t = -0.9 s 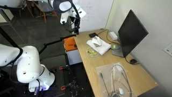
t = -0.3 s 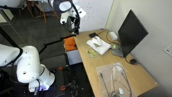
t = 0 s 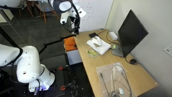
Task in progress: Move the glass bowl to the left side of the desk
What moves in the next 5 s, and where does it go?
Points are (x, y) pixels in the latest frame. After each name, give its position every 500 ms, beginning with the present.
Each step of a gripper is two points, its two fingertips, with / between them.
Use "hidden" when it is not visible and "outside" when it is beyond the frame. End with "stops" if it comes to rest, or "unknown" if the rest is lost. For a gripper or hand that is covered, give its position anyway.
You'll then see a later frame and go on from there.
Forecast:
gripper: (78, 34)/(78, 27) (84, 40)/(85, 34) (88, 55)/(89, 48) (89, 58)/(90, 52) (89, 60)/(90, 54) (89, 60)/(90, 54) (91, 58)/(91, 55) (92, 57)/(92, 56) (93, 58)/(93, 57) (93, 59)/(94, 58) (90, 62)/(90, 61)

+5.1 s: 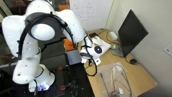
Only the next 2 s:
gripper: (89, 63)/(90, 62) (90, 63)/(90, 62) (88, 57)/(88, 56) (87, 53)/(87, 52) (87, 51)/(87, 50)

